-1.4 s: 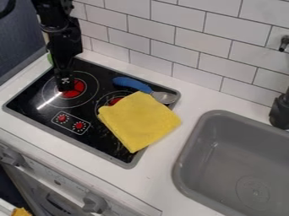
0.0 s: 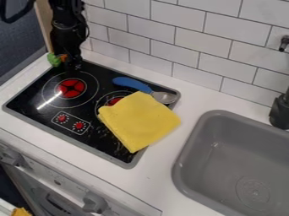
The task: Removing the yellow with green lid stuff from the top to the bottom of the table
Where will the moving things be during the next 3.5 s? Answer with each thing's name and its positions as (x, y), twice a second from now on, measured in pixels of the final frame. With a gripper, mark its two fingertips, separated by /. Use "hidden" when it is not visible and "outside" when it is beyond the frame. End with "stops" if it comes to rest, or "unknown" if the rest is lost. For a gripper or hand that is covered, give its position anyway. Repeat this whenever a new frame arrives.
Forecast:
yellow toy with green top: (60, 58) (60, 55) (59, 55) (56, 57) (54, 60) (42, 71) (23, 87) (7, 101)
black robot gripper: (75, 72)/(61, 58) (72, 66)/(60, 54) (69, 63)/(58, 53) (67, 66)/(56, 56) (65, 70)/(55, 59) (53, 81)/(43, 70) (34, 98)/(24, 86) (19, 111)/(9, 99)

